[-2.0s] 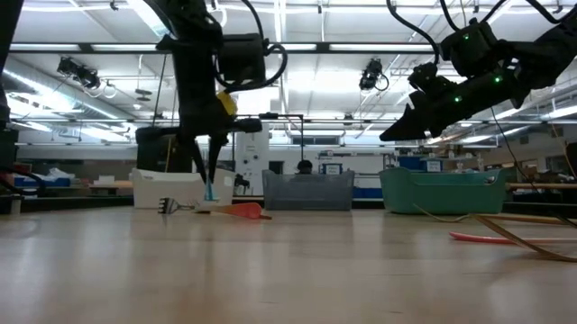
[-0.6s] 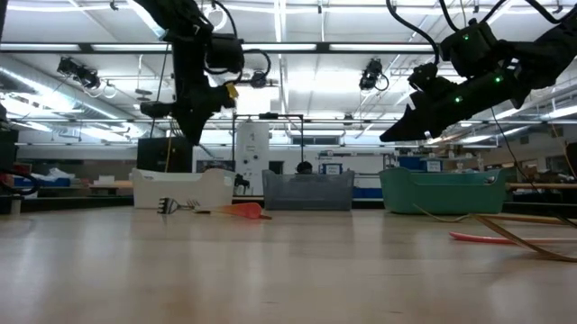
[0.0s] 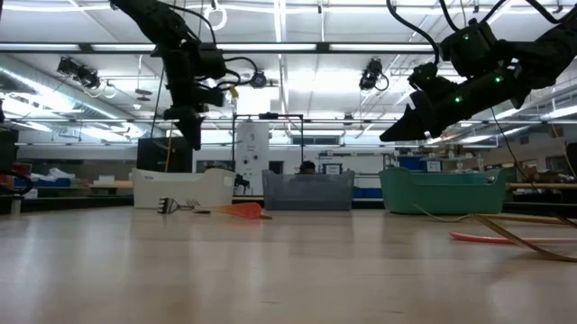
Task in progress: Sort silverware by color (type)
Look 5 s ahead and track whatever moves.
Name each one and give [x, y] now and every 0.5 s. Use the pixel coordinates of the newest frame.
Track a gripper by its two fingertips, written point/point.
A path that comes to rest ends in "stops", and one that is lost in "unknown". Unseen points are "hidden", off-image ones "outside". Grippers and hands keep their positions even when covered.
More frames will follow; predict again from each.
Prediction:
blue-handled utensil: [195, 149] [191, 163] [181, 172] hidden hidden hidden hidden hidden hidden hidden hidden
robot's left gripper: [198, 149]/[198, 149] [195, 163]/[195, 163] [192, 173]/[192, 174] [189, 185]/[189, 186] [186, 190]/[186, 191] [183, 187]/[184, 189] [209, 155]/[209, 157] [226, 152]/[223, 154] [216, 180]/[213, 181] [213, 195]/[209, 196] [217, 208]/[207, 209]

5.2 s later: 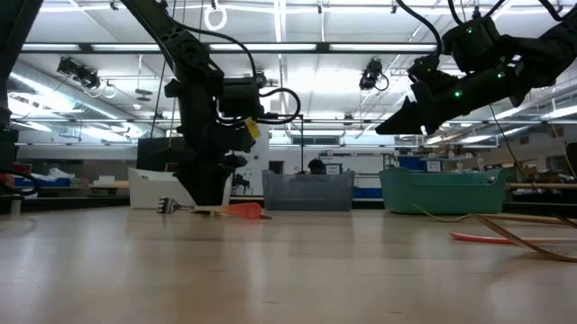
gold fork: [227, 212] [229, 212] [228, 211] [242, 199] [279, 159] [295, 131] [296, 129] [298, 149] [292, 173] [291, 176] [289, 179]
gray plastic bin: [308, 191] [308, 191] [308, 191] [308, 191] [308, 191] [308, 191] [308, 191] [308, 191] [296, 191] [293, 191] [290, 191]
robot's left gripper: [216, 214]/[206, 216] [208, 216]/[206, 216] [213, 211]/[212, 212] [228, 200]/[226, 201] [268, 167]/[268, 167] [292, 137]/[292, 137] [294, 135]/[295, 135] [294, 158]/[295, 158] [288, 176]/[289, 176] [288, 176]/[289, 176] [281, 182]/[282, 182]

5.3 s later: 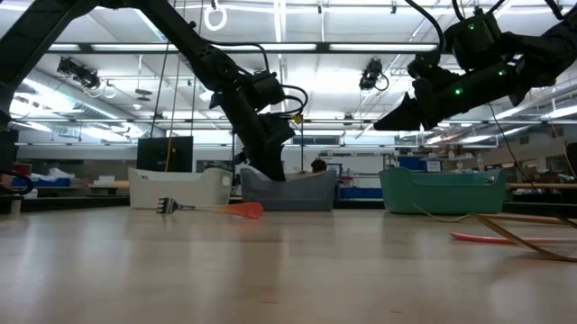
red-handled fork: [212, 209] [212, 209] [212, 209] [212, 209] [212, 209] [212, 209] [212, 209] [212, 209] [212, 209] [215, 209] [250, 192]
robot's left gripper: [281, 182]/[283, 182] [285, 180]/[288, 179] [298, 181]/[301, 182] [292, 186]/[296, 187] [288, 163]/[289, 164] [261, 161]/[258, 158] [220, 171]/[215, 168] [200, 192]/[195, 189] [183, 208]/[177, 207] [181, 214]/[179, 214] [226, 199]/[226, 199]

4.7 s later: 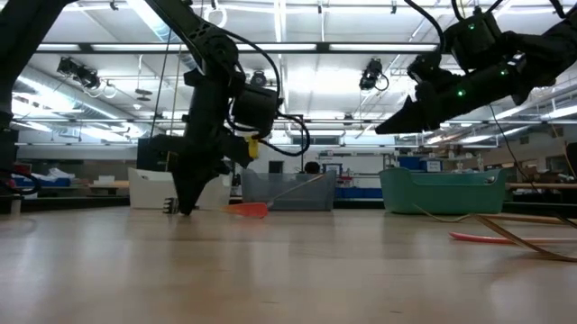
red-handled fork: [216, 209] [272, 180] [306, 151] [325, 126] [345, 102] [362, 77] [368, 70] [372, 91] [387, 110] [408, 122] hidden
robot's left gripper: [187, 213]/[187, 213] [248, 190]/[248, 190] [290, 165]/[290, 165] [332, 133]/[333, 133] [354, 105]/[355, 105] [359, 99]/[359, 99] [365, 85]/[366, 85] [343, 115]/[345, 111] [332, 136]/[334, 133] [337, 146]/[338, 143] [335, 155]/[336, 153]
robot's right gripper: [375, 131]/[376, 132] [378, 138]/[379, 138] [378, 138]/[379, 139] [364, 110]/[365, 112] [361, 93]/[363, 95] [357, 70]/[359, 73] [358, 68]/[358, 68] [362, 94]/[362, 94] [380, 116]/[380, 116] [415, 137]/[415, 137] [435, 161]/[434, 161]

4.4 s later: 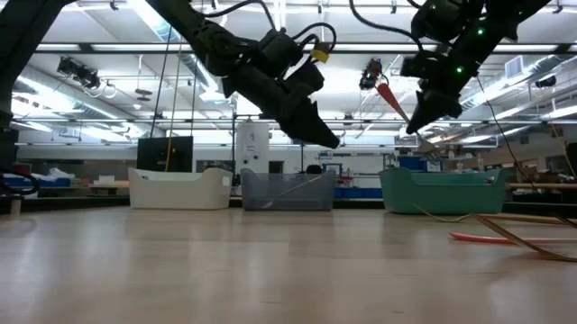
gold fork: [499, 217] [499, 217] [499, 217] [499, 217] [499, 217] [499, 217] [499, 217] [499, 217] [499, 217] [491, 208] [457, 192]
robot's left gripper: [336, 145]/[338, 143] [337, 151]/[339, 148] [335, 157]/[336, 155] [333, 160]/[334, 158] [329, 165]/[330, 163] [325, 168]/[327, 165] [321, 172]/[322, 169] [308, 168]/[310, 166] stops
robot's right gripper: [409, 133]/[409, 132] [431, 157]/[431, 157] [443, 173]/[442, 173] [446, 197]/[444, 195] [435, 173]/[427, 169] [435, 161]/[432, 165] [452, 173]/[450, 175] [486, 199]/[481, 201] [501, 224]/[497, 224] [485, 214]/[484, 214] [439, 194]/[439, 194]

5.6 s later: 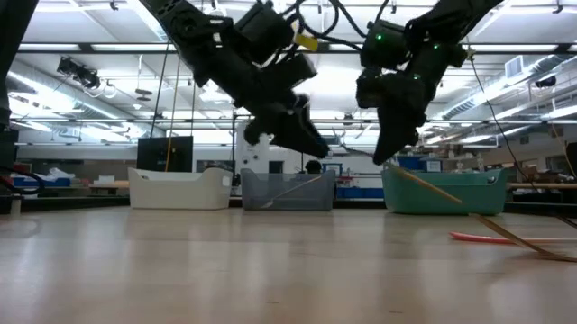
gold fork: [395, 167] [382, 161] [375, 148] [374, 139] [364, 140] [352, 142] [340, 145] [338, 136] [344, 132] stops
robot's left gripper: [328, 149]/[326, 154] [335, 131]/[331, 142] [336, 127]/[330, 139] [329, 138]/[329, 139] [323, 146]/[322, 147] [303, 163]/[303, 163] [304, 154]/[304, 154] [308, 144]/[308, 145] [311, 141]/[311, 141] [309, 141]/[310, 144] [272, 148]/[274, 151]
robot's right gripper: [376, 162]/[376, 163] [361, 154]/[362, 155] [352, 138]/[353, 140] [350, 134]/[351, 136] [349, 129]/[353, 140] [354, 137]/[355, 135] [350, 130]/[348, 127] [351, 133]/[348, 130] [350, 132]/[350, 131] stops

